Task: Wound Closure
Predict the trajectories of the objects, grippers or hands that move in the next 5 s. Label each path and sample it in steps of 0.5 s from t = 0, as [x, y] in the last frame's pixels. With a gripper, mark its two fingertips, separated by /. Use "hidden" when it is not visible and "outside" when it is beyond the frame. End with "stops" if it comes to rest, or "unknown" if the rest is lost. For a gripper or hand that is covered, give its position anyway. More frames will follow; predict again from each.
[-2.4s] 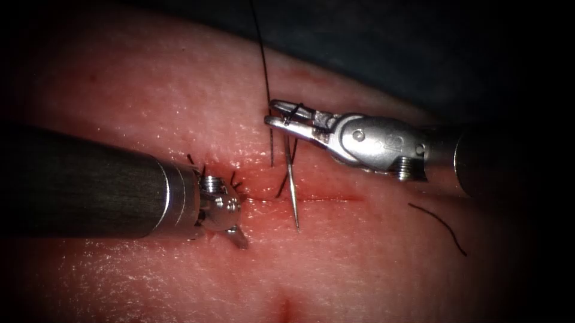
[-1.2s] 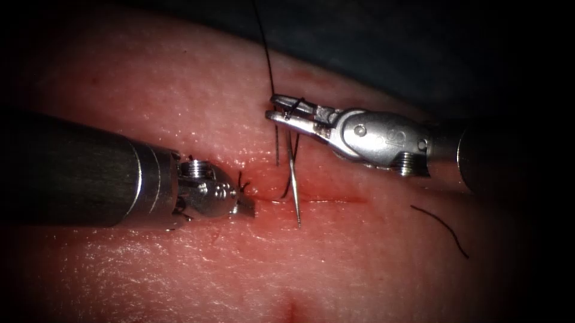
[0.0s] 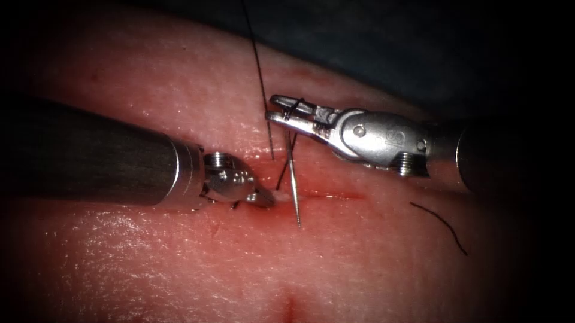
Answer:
curved suture needle: [292, 170] [286, 176] [270, 170] [265, 165] [254, 166] [246, 177] [239, 183] [242, 180] [254, 174] [264, 171] [274, 168]
black suture thread: [268, 111] [260, 118] [242, 123] [236, 121] [233, 116] [235, 123] [239, 129] [253, 131] [274, 133] [276, 128] [279, 124]
left gripper: [273, 199]/[270, 207] [260, 200]/[261, 210] [255, 192]/[250, 218] [255, 187]/[245, 218] [252, 187]/[244, 217] [249, 185]/[244, 215] [243, 184]/[238, 212] [231, 190]/[226, 212] [217, 201]/[215, 214] [246, 230]/[244, 242] [275, 260]/[274, 271]
right gripper: [271, 99]/[267, 116] [264, 105]/[259, 122] [249, 102]/[244, 118] [245, 97]/[238, 114] [233, 106]/[227, 122] [226, 127]/[221, 141] [226, 144]/[220, 157] [230, 144]/[224, 158] [237, 135]/[230, 150] [250, 133]/[243, 147] [263, 131]/[256, 145]

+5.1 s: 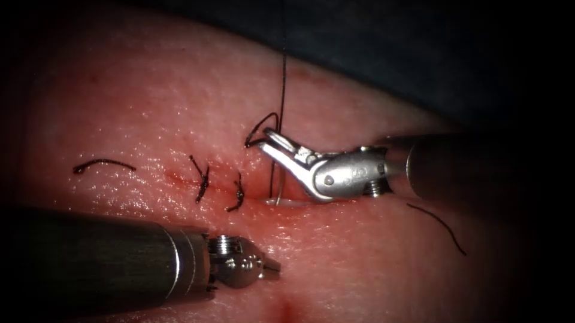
curved suture needle: [276, 167] [274, 164] [272, 168] [271, 172] [273, 174] [284, 191] [292, 197] [285, 193] [284, 198] stops
black suture thread: [279, 123] [269, 117] [271, 122] [274, 127] [276, 128] stops
left gripper: [280, 266]/[279, 276] [270, 250]/[269, 261] [263, 245]/[262, 256] [256, 240]/[255, 251] stops
right gripper: [266, 131]/[259, 144] [257, 125]/[251, 138] [250, 126]/[242, 152] [244, 128]/[234, 167] [248, 126]/[240, 172] [263, 146]/[251, 193] [293, 160]/[284, 195] [294, 161]/[287, 185] [281, 164]/[276, 189] [273, 166]/[267, 191] [276, 163]/[270, 186]

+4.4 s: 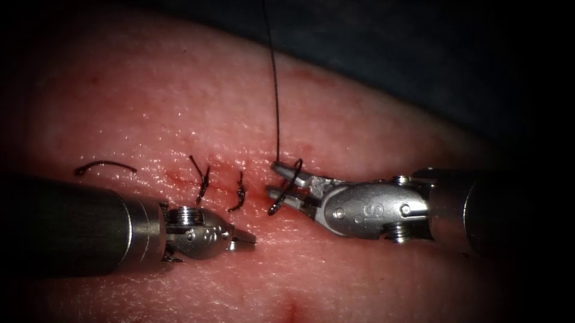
curved suture needle: [284, 198] [286, 200] [292, 191] [281, 182] [273, 181] [273, 179] [276, 173] [270, 168] [263, 167] [259, 174] [261, 179]
black suture thread: [279, 131] [279, 132] [279, 130] [282, 124] [280, 121] [279, 118] [274, 114] [267, 111] stops
left gripper: [256, 239]/[255, 249] [256, 239]/[255, 249] [257, 239]/[255, 249] [261, 237]/[259, 247] [259, 241]/[257, 252] [259, 250]/[258, 260] [261, 255]/[259, 265] [258, 261]/[257, 271] [256, 266]/[255, 276] [254, 267]/[252, 276] [252, 267]/[251, 276]
right gripper: [272, 166]/[267, 191] [274, 164]/[269, 188] [282, 158]/[277, 176] [272, 135]/[266, 153] [254, 136]/[250, 154] [255, 126]/[251, 143] [260, 119]/[255, 134] [252, 111]/[248, 126] [241, 110]/[237, 124] [237, 120]/[234, 132] [242, 126]/[238, 136]

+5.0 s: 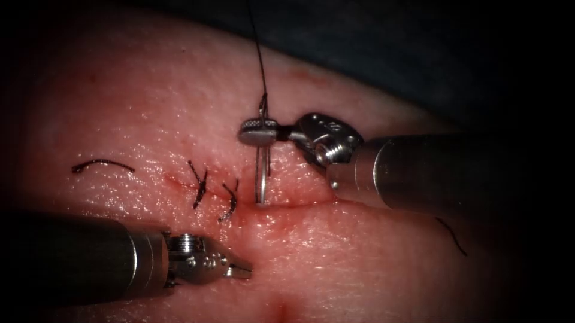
curved suture needle: [261, 179] [258, 195] [254, 231] [255, 260] [254, 264] [267, 251] [266, 224] [271, 210] [282, 224] stops
black suture thread: [266, 111] [264, 117] [268, 135] [265, 151] [264, 154] [273, 145] [272, 128] [272, 131] [283, 135] stops
left gripper: [252, 267]/[251, 276] [251, 271]/[249, 281] [249, 279]/[247, 288] [244, 281]/[243, 290] [242, 281]/[240, 290] [250, 264]/[247, 273] [248, 254]/[245, 265] [251, 237]/[248, 251] [293, 252]/[280, 298] [297, 240]/[289, 272] [298, 237]/[293, 261]
right gripper: [242, 126]/[238, 136] [236, 142]/[232, 153] [231, 179]/[226, 191] [238, 218]/[233, 229] [237, 225]/[232, 235] [256, 206]/[248, 228] [278, 169]/[274, 190] [291, 164]/[286, 185] [294, 167]/[290, 188] [297, 171]/[293, 193] [298, 173]/[294, 195]

